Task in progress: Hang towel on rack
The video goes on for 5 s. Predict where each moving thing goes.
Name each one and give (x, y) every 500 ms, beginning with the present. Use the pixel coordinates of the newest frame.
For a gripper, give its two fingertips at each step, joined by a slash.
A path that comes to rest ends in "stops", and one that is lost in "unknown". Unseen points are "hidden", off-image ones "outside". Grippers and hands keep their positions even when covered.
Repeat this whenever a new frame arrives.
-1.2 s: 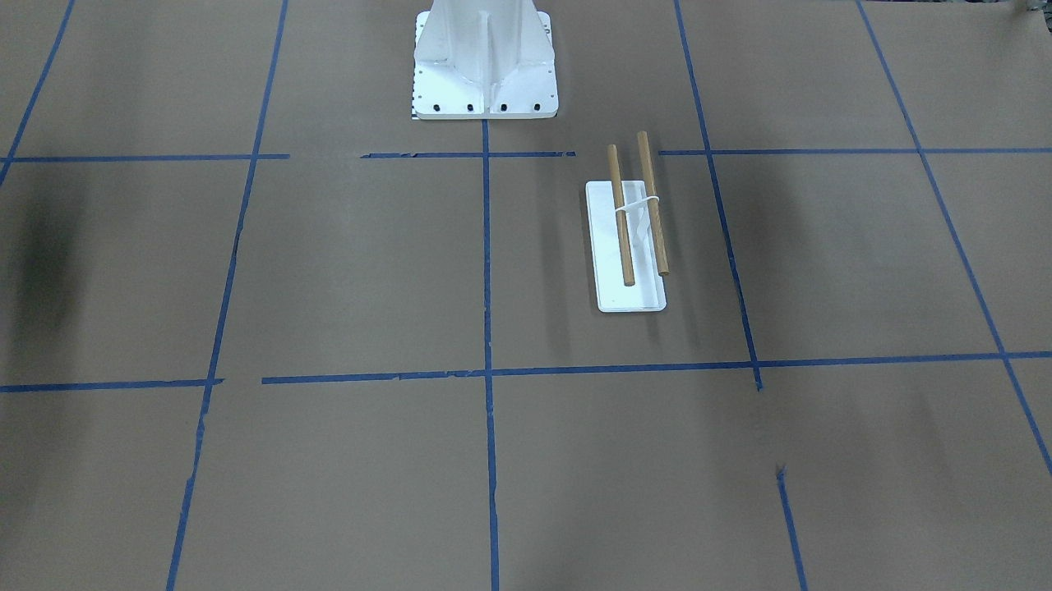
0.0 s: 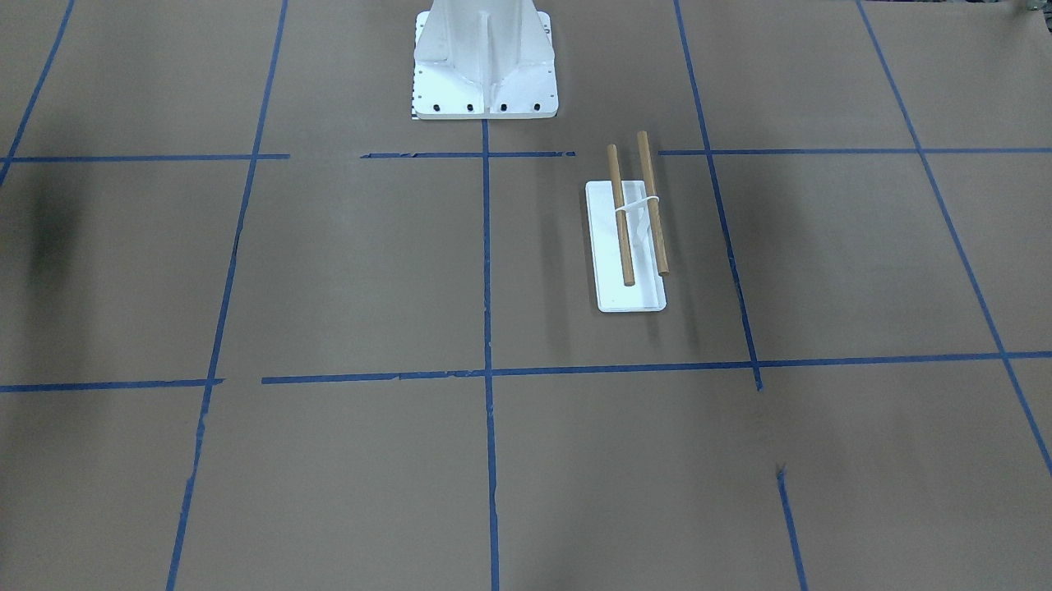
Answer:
purple towel: hidden hidden hidden hidden hidden hidden hidden hidden hidden (266, 279) (378, 268)
robot's left gripper: outside outside outside outside outside outside outside outside outside/(1021, 241) (906, 271)/(861, 253) (787, 279)/(742, 270)
robot's right gripper: outside outside (19, 249)/outside (30, 245)/outside (30, 236)/outside (38, 235)/outside (29, 233)/(18, 234) (26, 225)/(25, 225) (60, 204)/(58, 204) (217, 217)/(216, 217) (413, 228)/(412, 228)

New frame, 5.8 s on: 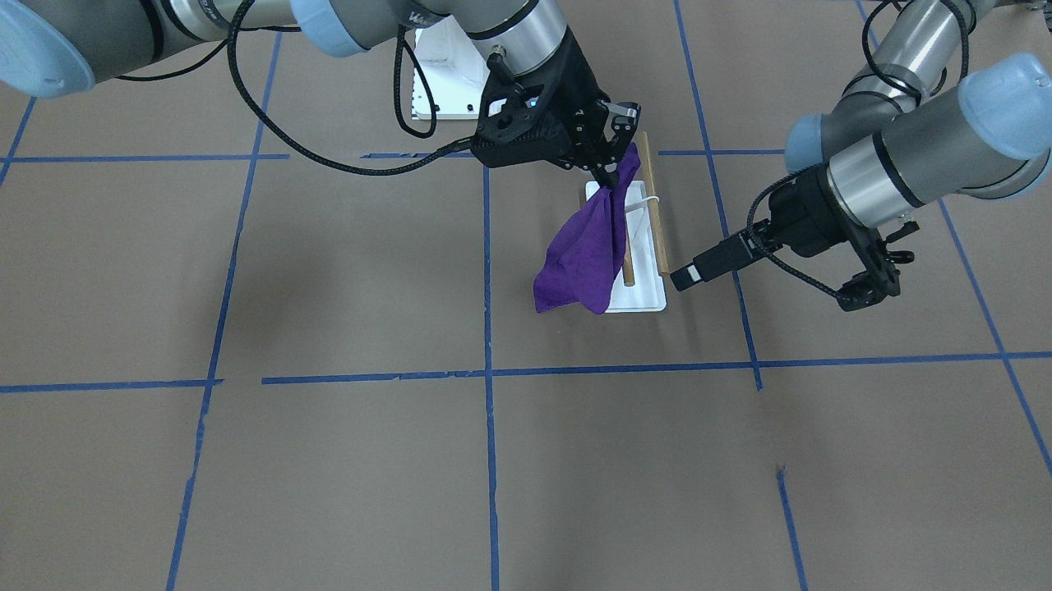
purple towel: (590, 248) (592, 248) (599, 252) (605, 256) (606, 254) (610, 249) (617, 235) (626, 219) (638, 217) (651, 215) (644, 223)
robot's left gripper: (707, 271)/(675, 285) (660, 248)/(630, 269) (645, 232)/(618, 251) (636, 234)/(621, 245) (629, 239)/(628, 240) (629, 236)/(628, 237) (633, 230)/(632, 230) (649, 188)/(648, 188) (692, 173)/(692, 173) (704, 199)/(703, 198) (736, 241)/(713, 231)
robot's right gripper: (626, 196)/(624, 196) (643, 188)/(641, 188) (650, 200)/(648, 200) (649, 207)/(647, 207) (648, 208)/(646, 208) (648, 201)/(625, 203) (590, 169)/(533, 181) (466, 202)/(419, 211) (425, 221)/(381, 227) (401, 235)/(359, 238) (365, 256)/(325, 255)

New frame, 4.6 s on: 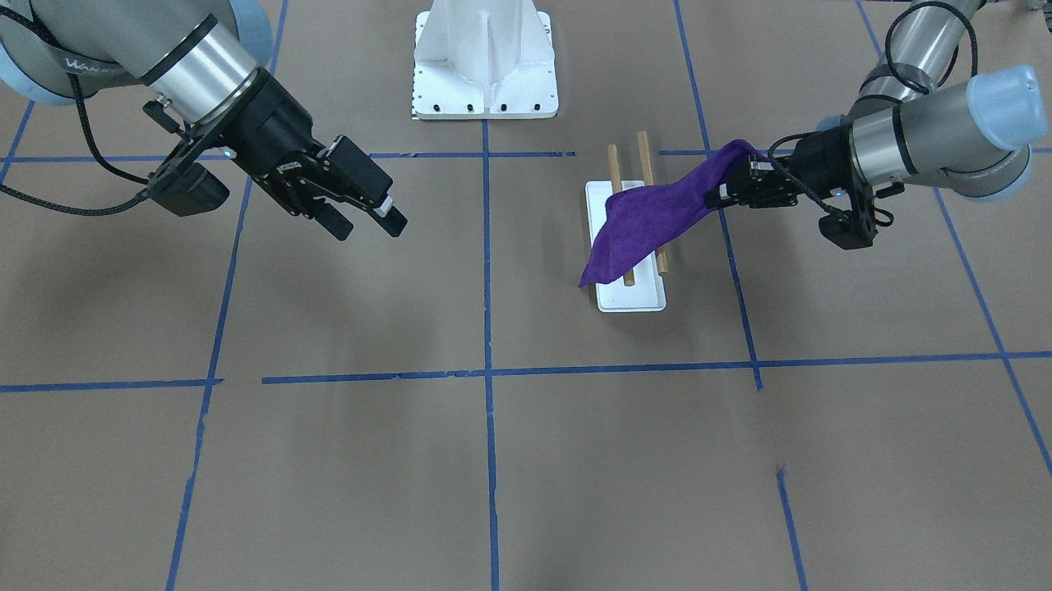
purple towel: (653, 215) (642, 224) (633, 233) stops
robot's left gripper: (705, 204)/(704, 203) (744, 245)/(717, 233) (862, 282)/(823, 261) (1044, 294)/(984, 278) outside outside outside outside outside outside/(1046, 256) outside/(1044, 245)
robot's right gripper: (397, 238)/(355, 240) (357, 259)/(317, 258) (220, 281)/(178, 278) (74, 286)/(18, 287) outside outside outside outside outside outside outside

